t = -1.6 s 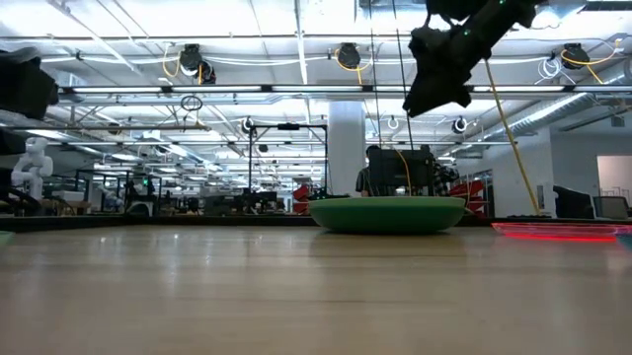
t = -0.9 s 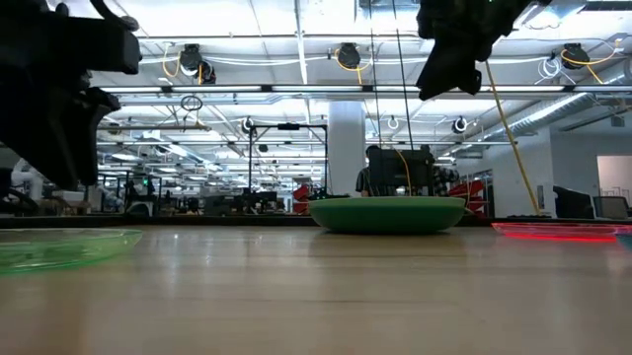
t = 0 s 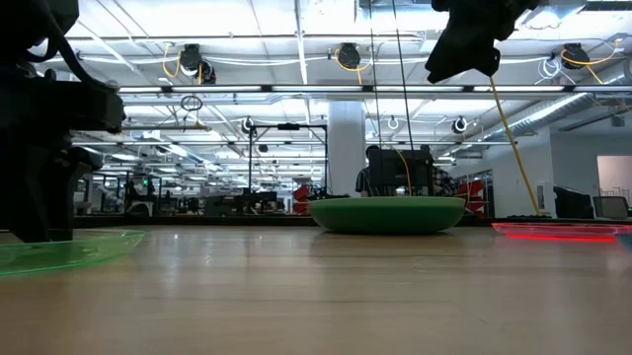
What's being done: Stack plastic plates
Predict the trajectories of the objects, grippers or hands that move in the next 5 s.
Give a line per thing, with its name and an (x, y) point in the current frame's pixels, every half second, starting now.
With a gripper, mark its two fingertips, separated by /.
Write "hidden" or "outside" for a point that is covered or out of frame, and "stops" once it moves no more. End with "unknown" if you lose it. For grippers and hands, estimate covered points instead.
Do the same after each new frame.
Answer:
transparent green plate: (51, 250) (103, 224) (154, 197) (221, 161) (252, 136) (251, 139) (250, 143) (250, 146) (305, 125) (379, 139) (400, 184)
robot's left gripper: (59, 245)/(34, 248) (52, 235)/(52, 235) (159, 154)/(159, 154) (200, 124)/(200, 124) (218, 103)/(218, 103) (220, 101)/(220, 100) (218, 102)/(219, 102) (215, 107)/(219, 103) (202, 68)/(208, 70) (201, 57)/(208, 62) (197, 59)/(204, 65)
robot's right gripper: (428, 69)/(430, 79) (422, 70)/(425, 81) (361, 113)/(366, 123) (299, 136)/(306, 142) (294, 125)/(302, 130) (298, 127)/(300, 128) (297, 127)/(298, 127) (295, 126)/(296, 127) (341, 109)/(342, 110) (403, 137)/(404, 138) (419, 176)/(421, 178)

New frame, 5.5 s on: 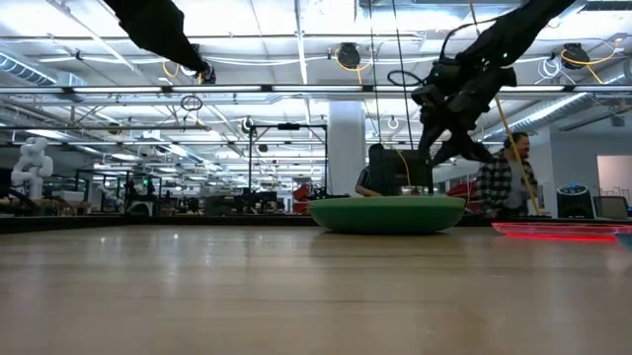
transparent pink plate: (563, 231) (563, 231) (563, 231) (563, 231) (560, 228) (560, 220) (552, 200) (484, 162) (405, 167) hidden hidden
robot's right gripper: (416, 157)/(426, 168) (454, 124)/(465, 134) (510, 170)/(520, 170) (534, 224)/(538, 214) (524, 237)/(528, 232) (538, 237)/(538, 237) (540, 202)/(540, 202) (477, 148)/(477, 148) (377, 149)/(377, 149) (377, 152)/(382, 151) (418, 126)/(431, 138)

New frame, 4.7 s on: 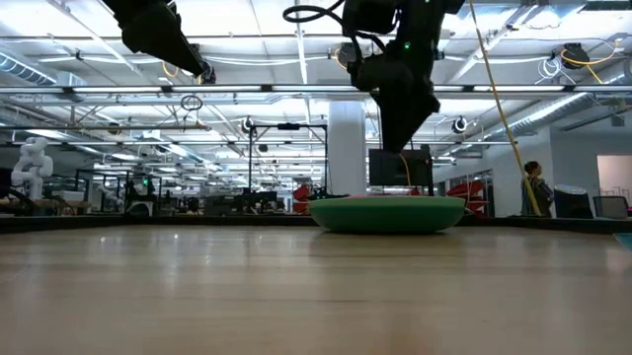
transparent blue plate: (626, 240) (626, 240) (626, 240) (626, 240) (624, 241) (610, 213) (585, 149) (430, 168) hidden hidden hidden
robot's left gripper: (199, 63)/(203, 72) (200, 63)/(203, 72) (200, 63)/(201, 73) (201, 62)/(202, 73) (201, 62)/(202, 73) (201, 62)/(202, 73) (203, 61)/(204, 72) (207, 61)/(209, 72) (205, 64)/(209, 75) (159, 70)/(158, 77) (161, 51)/(147, 43)
robot's right gripper: (387, 152)/(394, 154) (462, 109)/(484, 125) outside outside outside outside (582, 126)/(582, 126) (436, 147)/(436, 147) (404, 165)/(403, 164) (351, 133)/(350, 134) (407, 92)/(404, 95)

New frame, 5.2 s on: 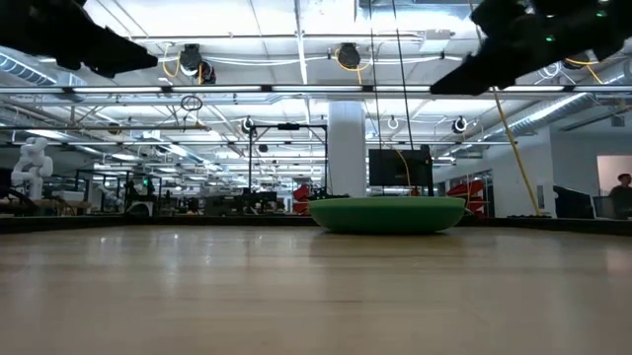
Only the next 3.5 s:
robot's left gripper: (159, 60)/(148, 52) (151, 57)/(141, 44) (154, 93)/(140, 77) (156, 99)/(145, 84) stops
robot's right gripper: (433, 85)/(429, 89) (483, 108)/(476, 112) (498, 97)/(487, 99) (494, 110)/(483, 115) stops

